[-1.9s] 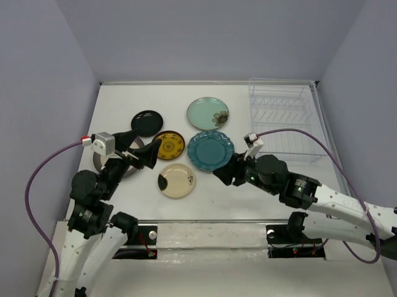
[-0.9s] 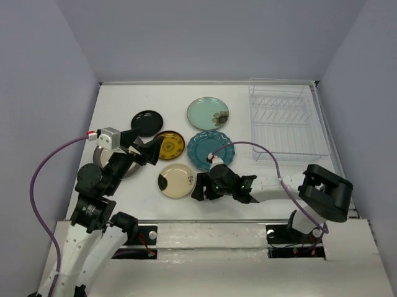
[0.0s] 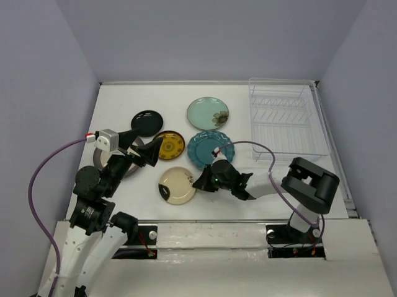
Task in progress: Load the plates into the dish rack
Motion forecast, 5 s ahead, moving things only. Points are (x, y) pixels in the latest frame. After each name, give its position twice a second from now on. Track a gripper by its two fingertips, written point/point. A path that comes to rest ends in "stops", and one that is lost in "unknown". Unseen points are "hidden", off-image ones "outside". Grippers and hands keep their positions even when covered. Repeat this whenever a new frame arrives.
small cream plate with dark patch: (177, 186) (233, 105) hidden (271, 90) (264, 95) (258, 102) (259, 105) stops
yellow patterned plate: (168, 145) (168, 145) (168, 145) (168, 145) (168, 145) (168, 145) (168, 145) (168, 145) (166, 147) (176, 142) (248, 103)
robot's left gripper: (141, 128)/(162, 136) (140, 129)/(161, 137) (140, 129)/(161, 137) (140, 129)/(161, 137) (140, 129)/(161, 137) (139, 129)/(161, 137) (126, 130)/(148, 129) (124, 132)/(145, 128) (126, 131)/(147, 129) stops
robot's right gripper: (193, 184)/(193, 184) (251, 111)/(251, 111) (297, 98)/(297, 98) (289, 91)/(289, 91) (277, 99)/(277, 99) (260, 106)/(271, 105) (207, 108)/(207, 108) (171, 138)/(180, 135) (175, 141)/(181, 139) (182, 140)/(182, 140) (280, 75)/(280, 75)

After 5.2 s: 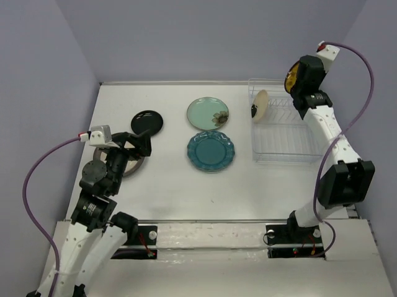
yellow patterned plate: (294, 78) (285, 93) hidden (266, 105) (267, 106) (267, 106) (267, 106) (267, 106) (267, 106) hidden (267, 106)
small black plate: (147, 123) (147, 123) (147, 123) (147, 123) (147, 123) (147, 123) (147, 123) (147, 124) (176, 100) (238, 71) (279, 92)
robot's right gripper: (314, 77)/(314, 77) (301, 90)/(301, 90) (288, 90)/(288, 90) (273, 98)/(283, 97) (253, 83)/(253, 83) (175, 118)/(186, 119) (159, 120)/(166, 125) (159, 124)/(159, 124) (173, 114)/(173, 114) (297, 65)/(297, 65) (306, 86)/(306, 86)

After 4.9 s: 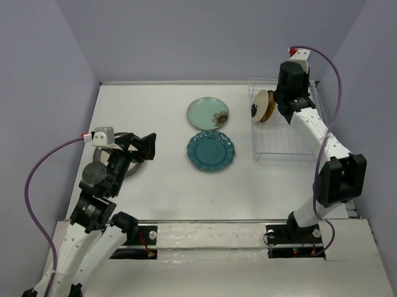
small black plate: (280, 88) (275, 105) (278, 107) stops
teal scalloped plate: (211, 151) (211, 151) (211, 151) (211, 151) (211, 151) (215, 150) (201, 155) (204, 158) (211, 138) (293, 40) (310, 75)
robot's left gripper: (134, 133)/(155, 133) (134, 133)/(155, 133) (160, 133)/(178, 135) (178, 165)/(188, 161) (188, 160)/(195, 156) (196, 148)/(196, 148) (179, 150)/(180, 149) (183, 152)/(183, 152) (173, 133)/(185, 133) (152, 147)/(169, 150) (152, 150)/(170, 153)
robot's right gripper: (310, 82)/(310, 82) (293, 100)/(293, 100) (281, 104)/(297, 104) (261, 111)/(279, 115) (243, 130)/(259, 132) (236, 137)/(250, 139) (222, 151)/(236, 150) (214, 159)/(219, 157) (225, 140)/(226, 140) (307, 51)/(309, 52) (321, 80)/(323, 81)

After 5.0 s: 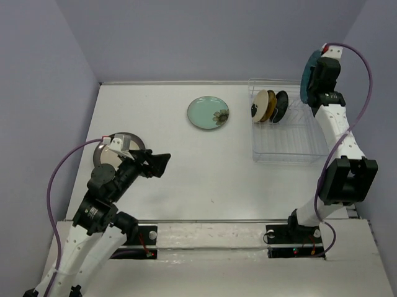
teal scalloped plate: (311, 77) (299, 90) (293, 97) (288, 101) stops
mint green flower plate: (208, 113) (208, 113) (208, 113) (208, 113) (208, 113) (208, 113) (205, 114) (205, 114) (204, 116) (200, 124) (206, 128)
robot's left gripper: (152, 150)/(170, 153) (151, 150)/(169, 154) (151, 151)/(169, 154) (161, 149)/(177, 149) (184, 137)/(196, 131) (192, 118)/(202, 112) (186, 118)/(196, 110) (181, 122)/(193, 116) (189, 116)/(189, 116) (180, 125)/(180, 125) (185, 130)/(185, 130)
robot's right gripper: (320, 82)/(322, 82) (309, 95)/(311, 95) (302, 101)/(304, 101) (290, 103)/(301, 105) (296, 94)/(314, 105) (281, 113)/(296, 121) (273, 117)/(286, 123) (270, 117)/(284, 122) (263, 120)/(276, 125) (225, 130)/(239, 131) (218, 129)/(231, 130)

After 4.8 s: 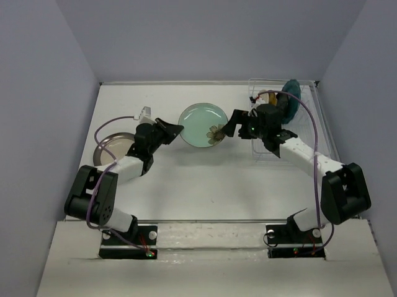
mint green flower plate: (203, 125) (209, 131) (266, 85) (314, 68) (313, 88) (304, 97) (301, 101) stops
robot's left gripper: (182, 126)/(182, 126) (185, 135)/(188, 132) (158, 135)/(171, 139) (151, 151)/(168, 157) (151, 153)/(167, 158) (150, 153)/(167, 158) (151, 153)/(168, 157) (150, 153)/(169, 152) (137, 155)/(152, 143) (112, 187)/(117, 168) (113, 174)/(112, 166)
robot's right gripper: (221, 129)/(237, 131) (218, 128)/(219, 129) (281, 74)/(283, 75) (340, 59)/(342, 60) (325, 74)/(327, 74) (313, 90)/(315, 90) (309, 97)/(310, 97) (309, 89)/(328, 96) (260, 97)/(278, 103) (215, 123)/(231, 121) (213, 130)/(227, 127)

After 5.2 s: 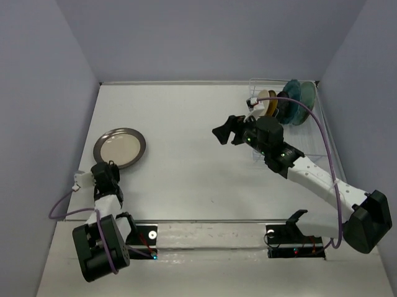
gray-rimmed cream plate: (120, 148) (144, 143) (170, 143) (201, 132) (276, 85) (333, 69) (345, 61) (335, 76) (320, 94) (314, 100) (311, 101)
robot's left gripper: (112, 166)/(112, 166) (124, 157)/(124, 157) (151, 149)/(151, 149) (164, 144)/(170, 142) (182, 155)/(192, 161) (184, 161)/(195, 172) (185, 162)/(196, 173) (184, 161)/(196, 173) (183, 160)/(195, 171) (181, 159)/(194, 170) (172, 151)/(187, 160)
robot's right gripper: (212, 130)/(227, 127) (195, 141)/(209, 139) (186, 145)/(198, 142) (201, 145)/(202, 145) (290, 83)/(292, 84) (341, 83)/(344, 85) (351, 69)/(355, 70) (348, 79)/(352, 80) (331, 96)/(334, 96) (324, 102)/(328, 102) (320, 100)/(338, 104)

